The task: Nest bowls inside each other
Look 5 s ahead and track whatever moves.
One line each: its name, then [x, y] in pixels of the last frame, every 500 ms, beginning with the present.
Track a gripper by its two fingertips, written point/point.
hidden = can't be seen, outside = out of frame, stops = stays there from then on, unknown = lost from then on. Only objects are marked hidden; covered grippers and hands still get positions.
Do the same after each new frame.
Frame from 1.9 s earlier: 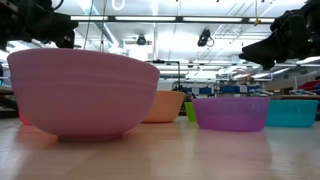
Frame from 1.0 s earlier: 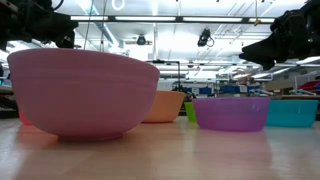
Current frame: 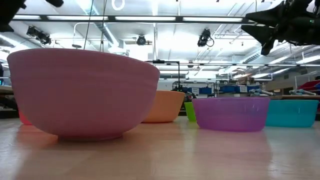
orange bowl: [155, 107] [155, 107] [155, 107] [155, 107] [155, 107] [155, 107] [155, 107] [156, 106] [158, 104] [151, 82] [139, 51]
robot's left gripper: outside outside outside outside [106, 7]/[106, 3] [107, 26]/[108, 23] [98, 37]/[98, 35] [99, 36]/[100, 34] [98, 36]/[100, 34] [99, 36]/[100, 34] [110, 26]/[112, 23]
robot's right gripper: [245, 18]/[241, 27] [245, 14]/[242, 23] [213, 17]/[215, 20] [191, 32]/[195, 34] [189, 35]/[193, 37] [172, 68]/[178, 71] [169, 91]/[176, 94] [168, 100]/[175, 102] [166, 108]/[168, 108] [163, 67]/[163, 67] [152, 63]/[152, 63]

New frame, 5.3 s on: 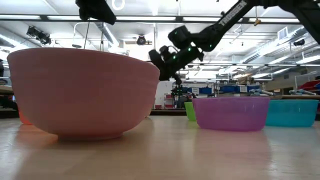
pink bowl: [83, 93] [83, 93] [83, 93] [83, 93] [83, 93] [83, 93] [119, 28] [131, 63] [131, 91] [130, 99] [130, 100]
robot's left gripper: [113, 23]/[115, 19] [113, 22]/[115, 19] [104, 31]/[105, 28] [90, 37]/[88, 31] [85, 32]/[81, 25] [85, 26]/[81, 17] [89, 26]/[85, 19] outside outside [106, 12]/[104, 4] [102, 19]/[100, 12]
robot's right gripper: [148, 81]/[148, 81] [144, 82]/[149, 86] [157, 65]/[161, 70] [157, 49]/[162, 63] [128, 64]/[140, 83] [120, 99]/[131, 110] [133, 57]/[133, 57] [146, 70]/[146, 70] [142, 84]/[145, 86] [164, 89]/[169, 90] [208, 90]/[213, 89]

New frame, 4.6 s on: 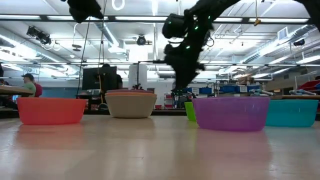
translucent green bowl: [206, 111] [206, 111] [207, 110] [183, 82] hidden hidden hidden hidden hidden hidden hidden
robot's left gripper: [103, 18]/[100, 11] [102, 19]/[100, 12] [102, 19]/[99, 12] [104, 18]/[101, 12] outside outside outside [65, 46]/[61, 41] [25, 55]/[8, 49] [40, 95]/[21, 98] [39, 115]/[35, 116]
robot's right gripper: [177, 89]/[182, 89] [207, 92]/[212, 91] [217, 116]/[223, 114] [206, 96]/[206, 96] [149, 66]/[149, 66] [142, 82]/[144, 83] [179, 83]/[184, 81] [240, 45]/[243, 46] [277, 23]/[282, 26] [279, 22]/[284, 25] [276, 22]/[280, 25]

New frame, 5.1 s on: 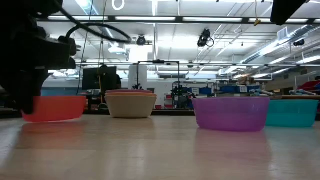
translucent red bowl: [53, 109] [83, 101] [112, 93] hidden hidden hidden hidden hidden hidden hidden hidden
translucent purple bowl: [231, 114] [231, 114] [231, 114] [231, 114] [231, 114] [231, 114] [229, 114] [181, 85] [140, 54] [130, 71] [126, 84]
robot's left gripper: [38, 113]/[37, 114] [108, 37]/[108, 37] [125, 66]/[125, 66] [126, 75]/[125, 74] [124, 23]/[121, 16] [115, 3]/outside [115, 3]/outside [116, 2]/outside outside outside outside
robot's right gripper: [275, 22]/[279, 25] [266, 49]/[272, 51] [264, 51]/[270, 52] [263, 51]/[268, 53] [233, 66]/[240, 70] [219, 85]/[228, 90] [221, 124]/[228, 124] [199, 96]/[199, 97] [149, 56]/[149, 56] [138, 78]/[138, 78] [136, 88]/[140, 89]

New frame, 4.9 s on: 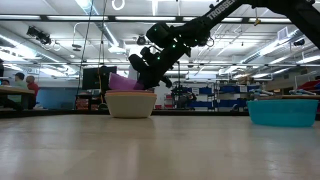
translucent teal bowl: [283, 113] [283, 113] [283, 113] [283, 113] [283, 113] [283, 113] [237, 95] [169, 72] [142, 60] [138, 56] [142, 67]
robot's left gripper: outside outside outside [116, 0]/outside outside outside [118, 5]/outside outside outside stops
robot's right gripper: [135, 89]/[137, 90] [144, 82]/[151, 83] [209, 67]/[212, 64] [261, 32]/[264, 35] [276, 85]/[278, 81] [276, 118]/[279, 112] [259, 110]/[259, 110] [143, 64]/[144, 64] [133, 54]/[133, 54] [130, 50]/[130, 50] [133, 61]/[133, 61]

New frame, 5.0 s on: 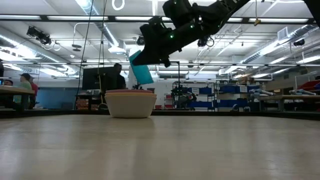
translucent teal bowl: [142, 67] [135, 77] [130, 85] [128, 92] stops
robot's left gripper: outside outside outside outside outside outside outside outside outside outside [68, 1]/outside
robot's right gripper: [133, 61]/[133, 61] [127, 84]/[127, 84] [127, 87]/[131, 88] [130, 70]/[135, 70] [139, 40]/[141, 41] outside outside outside outside outside outside

